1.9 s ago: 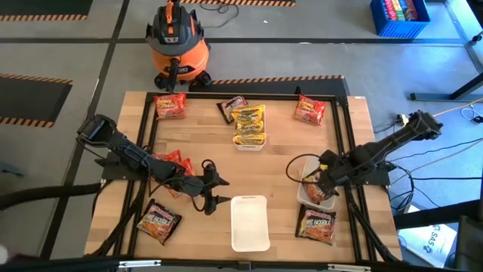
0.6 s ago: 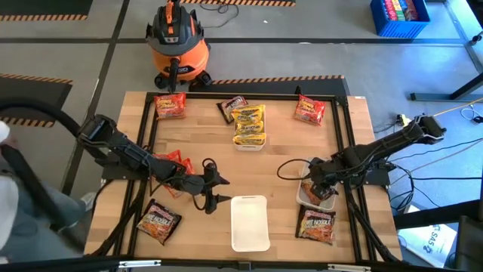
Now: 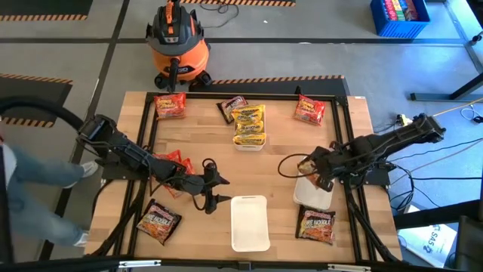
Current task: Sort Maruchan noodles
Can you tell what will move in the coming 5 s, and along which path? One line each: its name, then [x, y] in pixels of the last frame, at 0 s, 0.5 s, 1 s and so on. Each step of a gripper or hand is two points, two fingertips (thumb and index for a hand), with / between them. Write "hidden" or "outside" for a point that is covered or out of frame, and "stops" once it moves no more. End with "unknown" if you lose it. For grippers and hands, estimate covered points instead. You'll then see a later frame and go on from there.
black noodle packet: [315, 224] [315, 224] [315, 224] [315, 224] [315, 224] [315, 224] [312, 224] [307, 223] [303, 223] stops
hand on the left: outside [34, 169]/[35, 183] outside outside [58, 139]/[57, 147] [81, 93]/[80, 101] outside outside outside outside outside
robot's left gripper: [230, 184]/[231, 198] [230, 183]/[232, 197] [230, 183]/[232, 196] [230, 184]/[231, 198] [230, 184]/[231, 198] [232, 193]/[231, 207] [246, 204]/[246, 220] [270, 221]/[269, 238] [270, 222]/[270, 239] [276, 216]/[276, 232] [290, 221]/[290, 237]
robot's right gripper: [318, 172]/[319, 169] [325, 171]/[325, 167] [322, 171]/[322, 167] [322, 176]/[324, 166] [321, 179]/[324, 166] [311, 229]/[312, 217] [319, 242]/[320, 234] [316, 244]/[318, 237] [294, 234]/[296, 228] [317, 235]/[319, 230] [315, 224]/[319, 220]

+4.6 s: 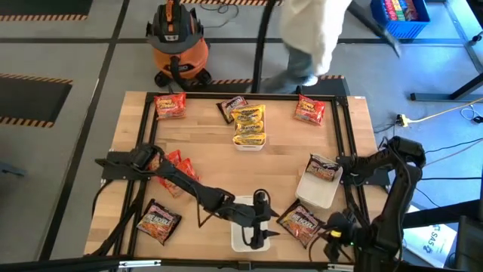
orange and black shop vacuum: [179, 45] [182, 45] [186, 45] [190, 45] [197, 45] stops
hand on the left: outside outside outside [378, 55]/[374, 58] [386, 56]/[382, 59] [384, 56]/[380, 60] [375, 54]/[371, 58] [353, 50]/[348, 54] [342, 46]/[338, 49] [346, 45]/[342, 48] [349, 45]/[344, 49]
hand on the right: outside outside outside [433, 119]/[440, 124] [426, 126]/[435, 131] [421, 98]/[428, 104] [421, 99]/[427, 105] outside [395, 81]/[400, 89] [387, 116]/[392, 123] outside
robot's left gripper: [279, 217]/[279, 233] [292, 221]/[292, 237] [289, 221]/[289, 236] [287, 222]/[287, 237] [289, 220]/[290, 236] [286, 221]/[287, 236] [286, 223]/[286, 238] [285, 224]/[286, 239] [285, 224]/[286, 239] [286, 225]/[286, 240] [284, 231]/[283, 247]
robot's right gripper: [318, 233]/[321, 228] [314, 223]/[317, 219] [308, 229]/[316, 220] [307, 239]/[315, 229] [308, 231]/[317, 223] [303, 233]/[311, 225] [305, 232]/[313, 224] [297, 236]/[302, 228] [289, 231]/[295, 224] [291, 230]/[293, 226] [295, 234]/[296, 231]

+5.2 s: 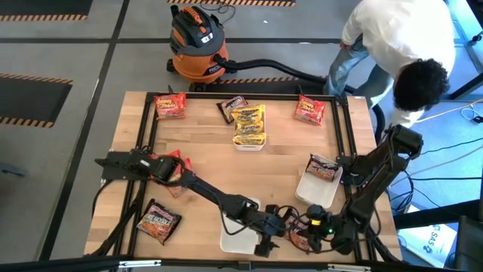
black noodle packet: [299, 230] [305, 215] [313, 192] [319, 173] [320, 173] [321, 173] [321, 174] [321, 176] [322, 177] stops
hand on the left: [349, 46]/[344, 49] [349, 46]/[344, 49] [350, 46]/[346, 49] [351, 46]/[346, 49] [346, 47]/[342, 50] [344, 45]/[339, 48] [352, 28]/[348, 31] outside outside outside [211, 31]/[202, 30]
hand on the right: outside outside outside outside outside [415, 64]/[422, 71] [429, 38]/[437, 44] [411, 30]/[416, 37] [366, 31]/[368, 40] [319, 41]/[321, 49] [299, 36]/[302, 43]
robot's left gripper: [282, 231]/[278, 247] [259, 228]/[251, 244] [242, 225]/[233, 241] [238, 211]/[231, 227] [239, 215]/[231, 230] [238, 215]/[230, 230] [238, 216]/[230, 231] [237, 217]/[229, 233] [240, 212]/[233, 228] [229, 204]/[226, 220] [219, 196]/[217, 211]
robot's right gripper: [297, 233]/[297, 230] [303, 222]/[303, 219] [322, 186]/[323, 183] [322, 177]/[323, 174] [322, 179]/[324, 176] [322, 179]/[324, 176] [322, 181]/[325, 174] [325, 181]/[328, 173] [317, 189]/[319, 181] [302, 189]/[305, 179] [294, 159]/[302, 149]

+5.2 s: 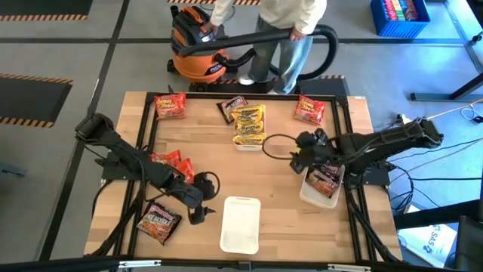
black noodle packet: [159, 221] [159, 221] [161, 222] [178, 224] [202, 208] [219, 186] [226, 182] [229, 180] stops
orange and black shop vacuum: [198, 45] [198, 45] [208, 40] [250, 26] [300, 17] [350, 14] [365, 15] stops
hand on the left: [211, 31]/[202, 30] [193, 23]/[183, 16] [206, 15]/[195, 8] outside outside outside outside outside outside outside outside
hand on the right: [291, 35]/[294, 41] [269, 39]/[274, 45] [272, 44]/[276, 50] [288, 48]/[294, 54] [296, 38]/[301, 43] [303, 12]/[309, 17] [305, 10]/[310, 14] [304, 11]/[309, 15] outside outside outside
robot's left gripper: [216, 197]/[215, 211] [180, 223]/[185, 234] [146, 224]/[155, 235] [171, 215]/[178, 227] [194, 201]/[203, 210] [211, 178]/[219, 188] [222, 174]/[229, 185] [236, 160]/[241, 171] [215, 173]/[219, 186] [220, 175]/[224, 188] [221, 175]/[225, 188]
robot's right gripper: [290, 153]/[298, 143] [277, 157]/[284, 147] [272, 163]/[279, 152] [272, 164]/[279, 152] [272, 164]/[279, 152] [268, 169]/[275, 157] [258, 177]/[264, 165] [254, 181]/[259, 170] [245, 180]/[251, 172] [238, 182]/[243, 175] [234, 183]/[239, 176]

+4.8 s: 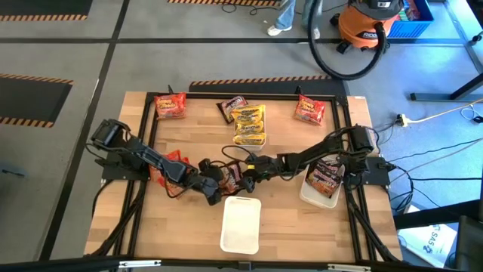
black noodle packet: [229, 179] [230, 177] [231, 177] [230, 177] [230, 177] [230, 177] [236, 170] [246, 162] [277, 164] [307, 168] [316, 174]
robot's right gripper: [235, 182]/[240, 175] [233, 181]/[237, 175] [230, 177]/[235, 172] [227, 180]/[232, 174] [228, 178]/[231, 174] [228, 178]/[229, 174] [236, 171]/[237, 167] [245, 164]/[246, 161] [275, 164]/[276, 162] [308, 171]/[309, 168] [318, 181]/[319, 178]

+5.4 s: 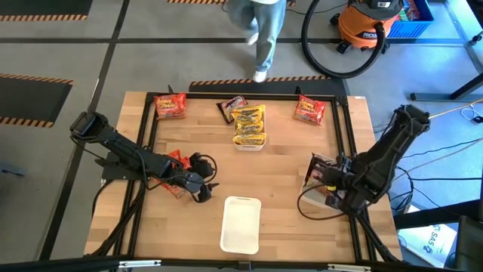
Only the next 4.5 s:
black noodle packet: [233, 110] [233, 110] [233, 110] [233, 110] [233, 110] [233, 110] [233, 110] [233, 110] [232, 110] [225, 114]
robot's left gripper: [215, 170]/[219, 184] [215, 170]/[219, 183] [215, 170]/[219, 183] [215, 170]/[219, 184] [215, 176]/[217, 190] [223, 174]/[224, 189] [222, 130]/[227, 142] [223, 95]/[228, 102] [228, 104]/[232, 109] [216, 111]/[221, 117]
robot's right gripper: [321, 181]/[322, 178] [319, 182]/[320, 180] [319, 187]/[321, 181] [322, 193]/[325, 183] [304, 163]/[310, 156] [293, 127]/[299, 121] [286, 137]/[291, 129] [281, 145]/[286, 138] stops

